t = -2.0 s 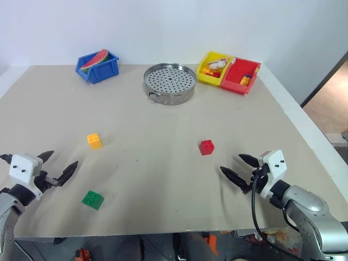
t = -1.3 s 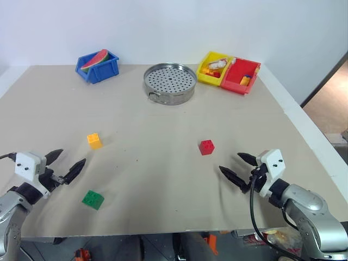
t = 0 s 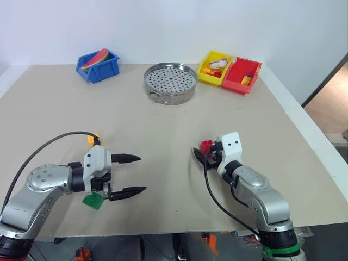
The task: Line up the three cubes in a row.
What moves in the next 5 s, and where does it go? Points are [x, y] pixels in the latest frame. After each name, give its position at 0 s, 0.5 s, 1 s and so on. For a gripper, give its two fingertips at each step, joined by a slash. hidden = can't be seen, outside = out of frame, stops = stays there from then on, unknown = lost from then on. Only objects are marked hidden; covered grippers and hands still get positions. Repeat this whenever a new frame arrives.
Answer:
red cube: [207, 147] [199, 148] [180, 151] [178, 164] stops
left gripper: [141, 159]/[147, 188] [141, 160]/[148, 189] [139, 164]/[146, 191] [129, 160]/[140, 185] [130, 160]/[141, 185] [133, 160]/[144, 186] [105, 148]/[127, 167] [87, 166]/[112, 179] [76, 183]/[103, 191] [84, 188]/[109, 196] [88, 190]/[108, 197]
right gripper: [217, 140]/[193, 147] [203, 144]/[192, 150] [177, 146]/[173, 159] [175, 159]/[173, 172] [176, 159]/[174, 172] [176, 157]/[179, 182] [171, 144]/[175, 170] [170, 146]/[176, 172] [170, 148]/[176, 174] [172, 150]/[178, 176] [174, 151]/[179, 176]

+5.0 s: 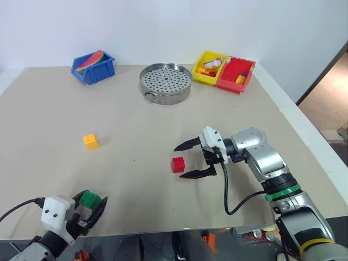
green cube: [90, 201] [91, 201] [108, 192] [129, 179] [151, 166] [154, 167] [156, 168] [157, 167] stops
left gripper: [88, 190]/[108, 197] [88, 194]/[105, 197] [107, 186]/[121, 192] [132, 174]/[140, 183] [158, 162]/[160, 173] [161, 163]/[163, 175] [162, 163]/[164, 175] [157, 152]/[161, 167] [144, 127]/[151, 150] [76, 121]/[107, 120] [65, 129]/[100, 124]
right gripper: [174, 151]/[179, 176] [174, 150]/[179, 176] [175, 145]/[178, 172] [179, 140]/[179, 166] [184, 135]/[181, 160] [185, 137]/[182, 163] [185, 138]/[182, 164] [186, 138]/[183, 164] [186, 136]/[183, 163] [184, 135]/[182, 160] [185, 134]/[182, 159]

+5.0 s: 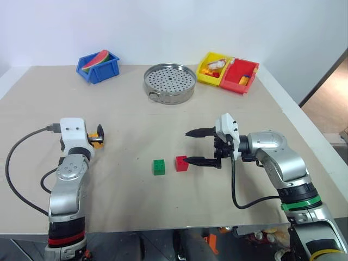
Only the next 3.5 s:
yellow cube: [96, 140] [96, 140] [95, 138] [102, 131] [122, 159] [134, 172] stops
left gripper: [65, 129]/[100, 124] [74, 137]/[103, 132] [87, 140]/[101, 139] [97, 132]/[109, 134] [123, 156]/[129, 166] [135, 169]/[139, 181] stops
right gripper: [185, 134]/[182, 159] [187, 136]/[184, 161] [187, 134]/[184, 158] [185, 123]/[179, 145] [188, 122]/[182, 144] [192, 125]/[186, 147] stops

